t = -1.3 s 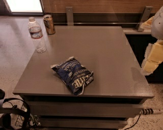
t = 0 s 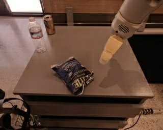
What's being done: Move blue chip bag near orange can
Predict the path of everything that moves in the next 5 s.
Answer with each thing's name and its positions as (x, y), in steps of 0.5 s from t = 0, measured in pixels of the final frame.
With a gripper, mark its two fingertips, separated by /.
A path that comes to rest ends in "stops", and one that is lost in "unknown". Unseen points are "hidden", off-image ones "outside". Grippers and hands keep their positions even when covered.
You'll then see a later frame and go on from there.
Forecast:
blue chip bag: (73, 75) (73, 75) (73, 75) (73, 75) (72, 76) (70, 78) (70, 79) (70, 77) (78, 65) (83, 52) (86, 42)
robot gripper with yellow fingers: (103, 62)/(113, 31) (90, 74)/(102, 44) (79, 84)/(92, 55) (71, 87)/(84, 60) (66, 89)/(78, 63) (68, 85)/(74, 73) (68, 83)/(72, 77) (69, 81)/(71, 76) (75, 67)/(78, 63) (81, 54)/(83, 50) (84, 43)/(86, 39)

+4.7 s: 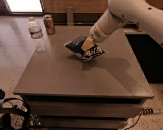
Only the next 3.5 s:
blue chip bag: (85, 48) (87, 38) (85, 29) (79, 22) (74, 19) (70, 18) (68, 18) (68, 18)
robot gripper with yellow fingers: (82, 50)/(84, 46) (85, 40)/(87, 36) (83, 31)/(84, 27) (78, 23)/(79, 20) (73, 21)/(74, 18) (69, 20)/(70, 17) (66, 20)/(67, 17) (66, 20)/(68, 16)

